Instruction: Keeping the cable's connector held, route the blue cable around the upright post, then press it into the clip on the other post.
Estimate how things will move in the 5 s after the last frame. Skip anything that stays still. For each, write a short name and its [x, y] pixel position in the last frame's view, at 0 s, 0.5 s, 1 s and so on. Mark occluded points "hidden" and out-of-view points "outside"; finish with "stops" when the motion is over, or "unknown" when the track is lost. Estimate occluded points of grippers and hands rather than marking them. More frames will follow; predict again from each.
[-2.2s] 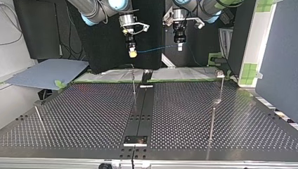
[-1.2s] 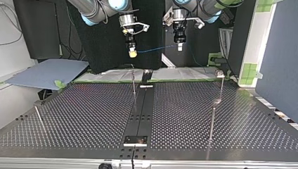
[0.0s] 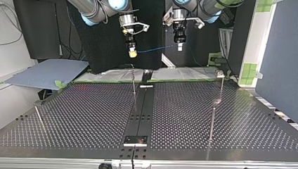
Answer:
blue cable with connector: [174, 46] [174, 46] [174, 46] [174, 46] [174, 45] [174, 43] [175, 42] [175, 41] [174, 39] [176, 42] [179, 47]
robot's left gripper: [179, 49] [179, 49] [179, 49] [179, 49] [179, 49] [178, 45] [178, 45] [178, 45] [175, 42] [177, 44] [182, 49]
robot's right gripper: [133, 54] [133, 54] [133, 54] [133, 54] [133, 54] [133, 54] [134, 53] [136, 45] [134, 44] [137, 50] [137, 64]

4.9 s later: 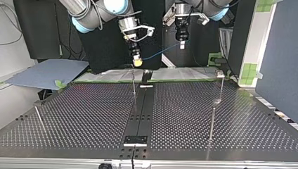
blue cable with connector: [179, 45] [179, 57] [184, 66] [192, 78] [199, 90] [207, 102] [215, 113] [218, 120] [216, 121] [211, 124] [206, 121]
robot's left gripper: [182, 47] [186, 61] [196, 71] [204, 79] [219, 92] [228, 109] [240, 122] [241, 128] [232, 126] [225, 124] [218, 122]
robot's right gripper: [138, 61] [136, 69] [141, 75] [143, 84] [144, 97] [144, 109] [147, 113] [150, 115] [150, 112] [150, 108] [150, 100]

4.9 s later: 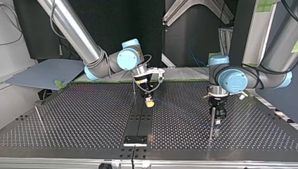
blue cable with connector: [206, 121] [203, 120] [201, 117] [197, 114] [193, 111] [190, 107] [188, 104] [188, 102] [188, 101] [188, 99] [187, 98]
robot's right gripper: [150, 101] [150, 97] [151, 92] [149, 87] [148, 78] [148, 71] [142, 62] [138, 56] [134, 55] [130, 53] [125, 55]

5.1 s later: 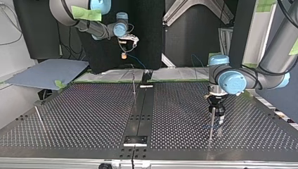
robot's left gripper: [217, 119] [217, 119] [217, 118] [217, 118] [216, 118] [214, 116] [215, 111] [215, 110] [218, 110] [219, 110] [217, 108]

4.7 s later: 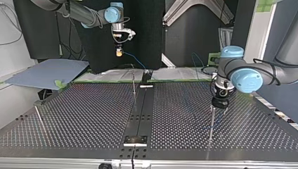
robot's left gripper: [219, 110] [216, 105] [216, 105] [216, 102] [222, 99] [222, 104] [221, 109] [221, 105] [219, 103] [223, 99] [223, 99]

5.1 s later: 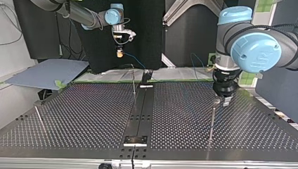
robot's left gripper: [222, 99] [201, 99] [182, 96] [183, 101] [185, 106] [189, 109] [192, 110] [190, 107] [189, 107] [187, 101] [185, 95]

